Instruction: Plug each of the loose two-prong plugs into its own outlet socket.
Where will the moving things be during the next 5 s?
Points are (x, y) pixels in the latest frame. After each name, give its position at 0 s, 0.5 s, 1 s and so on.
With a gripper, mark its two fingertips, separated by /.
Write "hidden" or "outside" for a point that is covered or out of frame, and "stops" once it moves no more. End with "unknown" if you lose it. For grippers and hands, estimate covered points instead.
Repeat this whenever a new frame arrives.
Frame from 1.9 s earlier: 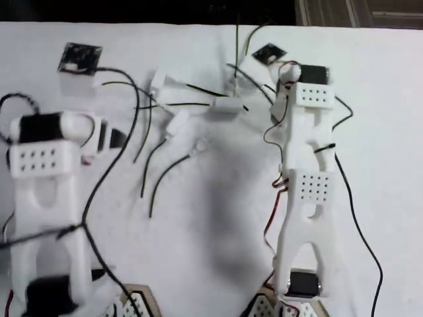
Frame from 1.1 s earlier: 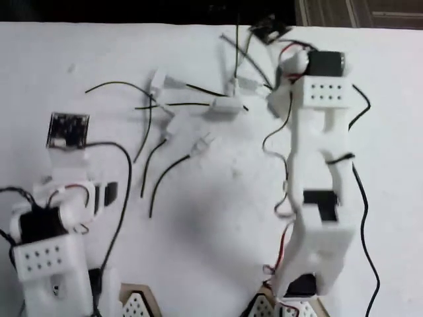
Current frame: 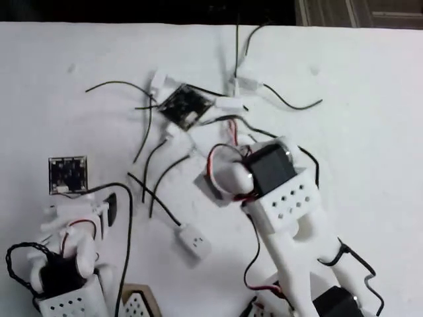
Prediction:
white outlet socket with black cord: (194, 241) (194, 241) (194, 241) (194, 241) (200, 225) (206, 209) (211, 193) (202, 175) (197, 191) (198, 192) (201, 197)
left gripper: (101, 190)/(116, 197) (128, 192)/(141, 213) (130, 193)/(139, 211) (153, 196)/(157, 209) (160, 192)/(164, 202) (167, 187)/(171, 196) (174, 183)/(178, 190) (165, 175)/(172, 189) (159, 177)/(172, 194) (164, 163)/(176, 172) (173, 174)/(183, 188)
right gripper: (202, 184)/(230, 161) (233, 211)/(259, 189) (264, 192)/(295, 181) (280, 187)/(309, 178) stops

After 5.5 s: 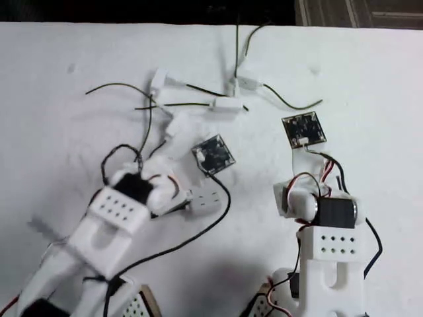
white two-prong plug with black cord: (200, 146) (200, 146) (200, 146) (200, 146) (200, 146) (200, 153) (215, 149) (232, 131) (230, 126) (227, 127) (227, 127)
left gripper: (181, 186)/(190, 203) (145, 185)/(154, 198) (109, 185)/(118, 193) (103, 187)/(112, 195) stops
right gripper: (280, 188)/(309, 180) (251, 184)/(273, 169) (222, 180)/(236, 157) (210, 167)/(217, 144) (202, 154)/(205, 132) (199, 158)/(202, 143) (213, 154)/(217, 143) (229, 136)/(236, 126) (227, 131)/(234, 121) (223, 131)/(231, 122) (223, 132)/(231, 123)

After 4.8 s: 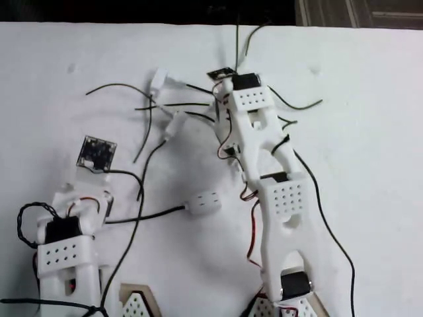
white two-prong plug with black cord: (227, 128) (226, 127) (227, 120) (229, 137) (231, 170) (204, 211) (198, 218) (209, 220) (238, 195) (272, 185) (295, 182)
left gripper: (104, 188)/(112, 197) (104, 188)/(112, 197) (104, 188)/(113, 197) (105, 170)/(119, 177) (108, 139)/(130, 143) (165, 154)/(186, 163) (174, 190)/(188, 205) (161, 184)/(183, 207) (115, 168)/(136, 176) (128, 177)/(149, 195) (161, 186)/(178, 211)
right gripper: (223, 133)/(231, 124) (223, 132)/(230, 122) (223, 125)/(231, 116) (223, 141)/(233, 132) (222, 174)/(236, 166) (194, 211)/(209, 205) (186, 219)/(200, 211) (195, 220)/(209, 212) (221, 192)/(236, 187) (262, 182)/(276, 179) (284, 177)/(299, 177)

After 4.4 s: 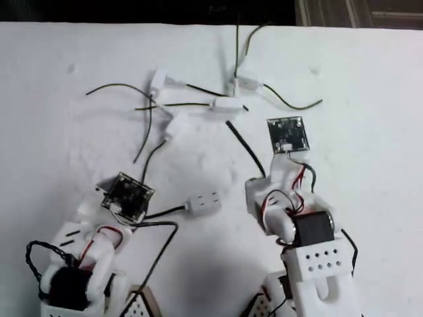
white outlet socket with black cord: (204, 202) (204, 202) (204, 201) (204, 196) (204, 192) (205, 178) stops
white two-prong plug with black cord: (268, 186) (290, 183) (309, 181) (309, 181) (309, 181) (309, 181) (300, 180) (246, 176) (221, 166) (213, 165) (212, 166)
left gripper: (121, 175)/(143, 192) (155, 185)/(173, 208) (184, 190)/(198, 218) (194, 182)/(207, 207) (204, 173)/(217, 195) (198, 166)/(212, 186) (176, 153)/(188, 173) (119, 152)/(137, 160) (101, 180)/(118, 187) (108, 188)/(125, 196) (108, 188)/(125, 196)
right gripper: (257, 183)/(272, 180) (279, 178)/(294, 178) (297, 174)/(313, 176) (297, 174)/(313, 176) (297, 174)/(313, 176) (297, 174)/(313, 176) (288, 174)/(303, 174) (233, 173)/(248, 168) (211, 168)/(225, 162) (204, 165)/(219, 159) (205, 167)/(219, 161)

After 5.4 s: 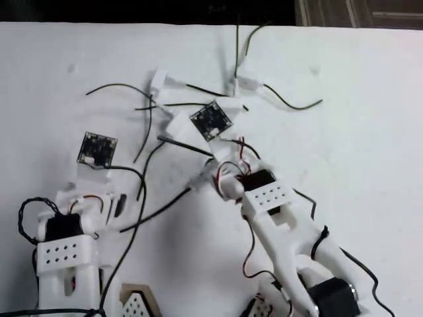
white outlet socket with black cord: (205, 178) (205, 178) (205, 178) (205, 178) (205, 178) (205, 178) (202, 177) (192, 158) (192, 137) (198, 125) (202, 120)
white two-prong plug with black cord: (214, 165) (212, 166) (211, 168) (210, 169) (210, 170) (210, 170) (206, 162) (196, 139) (194, 121) (198, 113) (200, 109)
left gripper: (108, 188)/(125, 196) (108, 188)/(125, 196) (108, 188)/(126, 196) (108, 188)/(126, 196) (123, 180)/(143, 195) (163, 180)/(183, 203) (194, 173)/(212, 197) (190, 148)/(207, 167) (185, 125)/(202, 139) (177, 116)/(193, 129) (151, 124)/(166, 139)
right gripper: (208, 166)/(221, 160) (206, 169)/(220, 162) (209, 171)/(223, 163) (212, 173)/(227, 164) (251, 168)/(267, 163) (282, 161)/(298, 160) (291, 159)/(306, 159) (291, 159)/(306, 159) (291, 159)/(306, 159) (283, 161)/(298, 161) (264, 167)/(279, 164)

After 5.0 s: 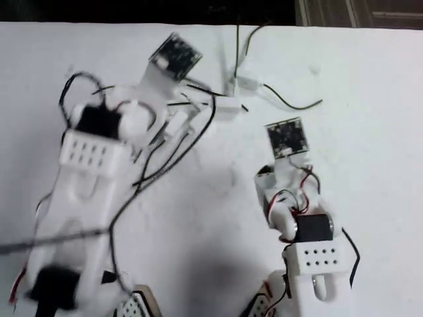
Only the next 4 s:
left gripper: (151, 124)/(166, 139) (118, 142)/(135, 149) (118, 151)/(135, 158) (120, 166)/(133, 173) (121, 183)/(132, 188) (123, 199)/(133, 203) (125, 207)/(134, 212) stops
right gripper: (264, 167)/(279, 164) (260, 168)/(275, 166) (264, 178)/(275, 178) (260, 186)/(272, 186) (259, 199)/(269, 198) (260, 214)/(269, 212) (260, 219)/(270, 218) stops

